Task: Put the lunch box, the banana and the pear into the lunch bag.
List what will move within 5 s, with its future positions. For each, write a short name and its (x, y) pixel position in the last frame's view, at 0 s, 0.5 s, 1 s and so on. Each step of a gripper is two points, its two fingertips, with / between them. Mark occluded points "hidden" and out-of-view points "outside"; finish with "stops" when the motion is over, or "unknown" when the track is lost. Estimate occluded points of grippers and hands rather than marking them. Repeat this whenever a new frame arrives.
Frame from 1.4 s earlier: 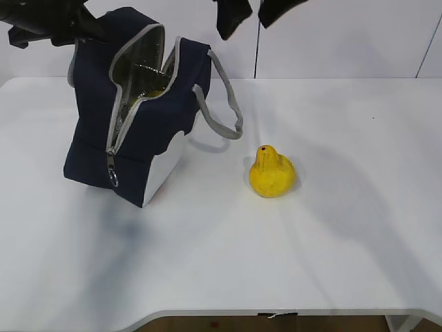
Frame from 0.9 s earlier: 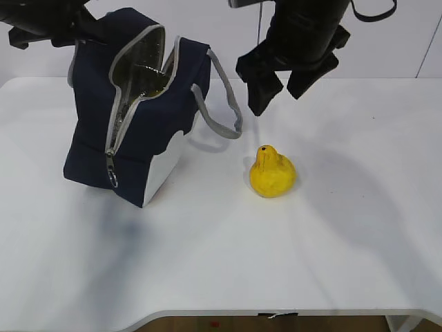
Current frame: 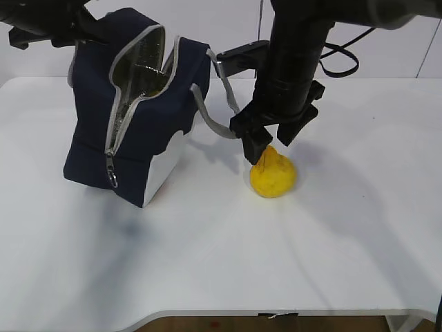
yellow pear: (272, 173) (272, 173) (273, 173) (271, 165) (267, 114) (252, 64) (199, 43) (167, 64) (144, 104) (137, 110) (137, 110)
robot's left gripper: (107, 38)/(107, 38) (107, 38)/(107, 38) (107, 38)/(107, 38) (107, 38)/(107, 38) (107, 38)/(107, 38) (107, 38)/(107, 38) (112, 36)/(112, 36) (117, 36)/(117, 36) (117, 36)/(117, 36) (115, 38)/(115, 38) (115, 39)/(115, 39)
robot's right gripper: (255, 155)/(284, 140) (256, 159)/(282, 143) (260, 162)/(278, 151) (264, 159)/(278, 150) (257, 105)/(272, 96) (264, 30)/(282, 21) (210, 7)/(227, 3) (167, 41)/(183, 38) (152, 45)/(179, 40) (207, 49)/(237, 45) (207, 48)/(232, 56)

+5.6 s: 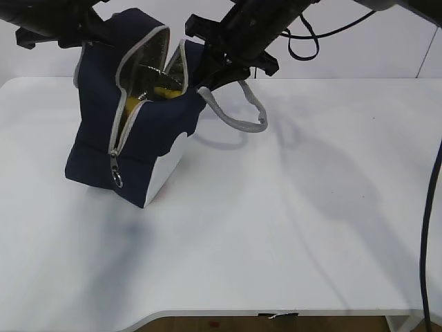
navy lunch bag: (139, 111) (158, 108) (210, 109) (261, 111) (279, 124) (275, 133) (270, 140) stops
robot's left gripper: (114, 40)/(114, 40) (140, 44)/(140, 44) (201, 36)/(202, 36) (242, 40)/(242, 40) (257, 54)/(257, 54) (254, 67)/(263, 63) (231, 53)/(261, 40) (175, 33)/(200, 28) (137, 52)/(156, 52) (135, 59)/(155, 59) (141, 69)/(160, 69)
robot's right gripper: (201, 81)/(212, 85) (214, 59)/(214, 59) (266, 28)/(267, 28) (299, 49)/(300, 49) (313, 64)/(313, 64) (307, 70)/(319, 67) (306, 38)/(339, 32) outside (424, 83)/outside (376, 239)/(398, 203) (339, 234)/(360, 201)

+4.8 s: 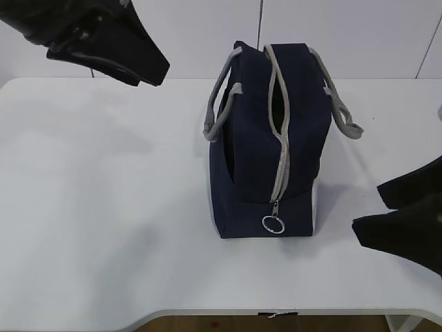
navy lunch bag: (270, 140) (270, 140) (270, 140) (270, 140) (270, 140) (270, 140) (270, 140) (269, 140) (264, 138) (260, 135) (255, 132)
robot's left gripper: (141, 74)/(160, 73) (132, 66)/(152, 68) (127, 61)/(146, 64) (127, 56)/(146, 59) (127, 56)/(146, 59) (128, 55)/(147, 58) (129, 55)/(148, 58) (129, 55)/(148, 58) (130, 55)/(149, 58) (131, 55)/(150, 57) (134, 57)/(153, 58)
robot's right gripper: (357, 231)/(379, 197) (307, 241)/(322, 208) (282, 243)/(296, 214) (272, 246)/(285, 220) (269, 234)/(279, 216) (268, 233)/(275, 222) (271, 229)/(271, 228) (279, 227)/(279, 227) (291, 201)/(291, 200) (287, 123)/(287, 123) (267, 82)/(268, 81)

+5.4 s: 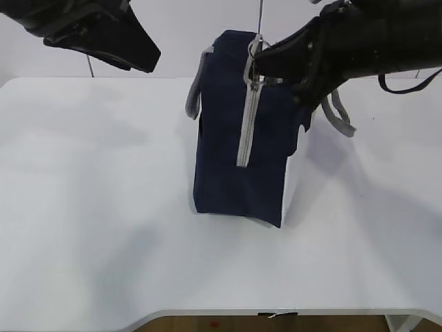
navy lunch bag: (251, 127) (249, 126) (249, 126) (249, 126) (248, 127) (249, 127) (252, 127) (251, 126) (249, 125) (245, 130) (234, 137)
robot's left gripper: (134, 58)/(153, 60) (158, 69)/(176, 72) (182, 86)/(199, 88) (188, 90)/(209, 92) (200, 91)/(219, 92) (216, 102)/(216, 102) (221, 113)/(221, 113) (221, 122)/(221, 122) (221, 121)/(221, 121) (218, 131)/(218, 131) (204, 138)/(204, 138)
robot's right gripper: (262, 63)/(262, 62) (253, 55)/(253, 55) (253, 55)/(253, 55) (253, 55)/(253, 55) (253, 55)/(253, 55) (257, 47)/(257, 47) (259, 27)/(260, 27) (249, 15)/(250, 15) outside outside outside

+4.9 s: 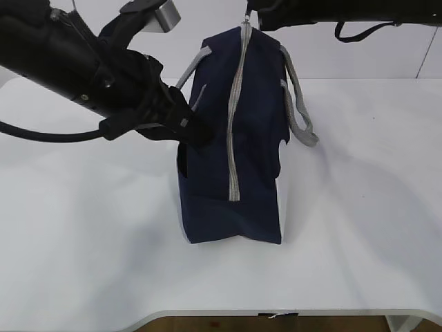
navy lunch bag: (235, 136) (228, 141) (227, 147) (228, 151) (226, 152) (221, 148) (220, 146) (221, 146) (221, 146) (221, 146) (226, 139)
robot's left gripper: (206, 138)/(206, 138) (194, 140)/(195, 140) (186, 143)/(187, 143) (180, 141)/(181, 141) (171, 134)/(172, 134) (168, 108)/(180, 114) (168, 14)/(189, 18) (189, 16)/(210, 16) (204, 28)/(224, 28) (211, 46)/(230, 44) (227, 37)/(228, 37)
robot's right gripper: outside (258, 8)/(258, 8) (275, 26)/(275, 26) (286, 55)/(287, 55) (283, 70)/(283, 70) (272, 30)/(272, 30) (265, 24)/(266, 24) (266, 21)/(266, 21) stops

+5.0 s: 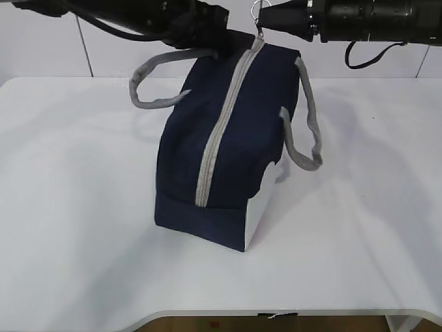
navy lunch bag: (226, 139) (230, 136) (234, 133) (237, 131) (238, 132) (235, 132) (233, 132) (230, 137) (227, 139) (226, 135) (225, 127)
robot's left gripper: (227, 37)/(228, 37) (238, 30)/(239, 30) (247, 31)/(248, 31) (251, 33)/(251, 33) (250, 31)/(250, 31) (243, 30)/(244, 30) (243, 34)/(244, 33) (243, 39)/(244, 39) (242, 44)/(242, 44) (235, 41)/(235, 41) (225, 20)/(226, 20)
robot's right gripper: (266, 20)/(266, 20) (271, 12)/(271, 12) (273, 12)/(273, 12) (270, 19)/(270, 19) (266, 16)/(266, 16) (266, 18)/(266, 18) (275, 18)/(276, 18) (271, 36)/(271, 37) (263, 49)/(263, 50) (262, 54)/(262, 55) (261, 40)/(262, 40)

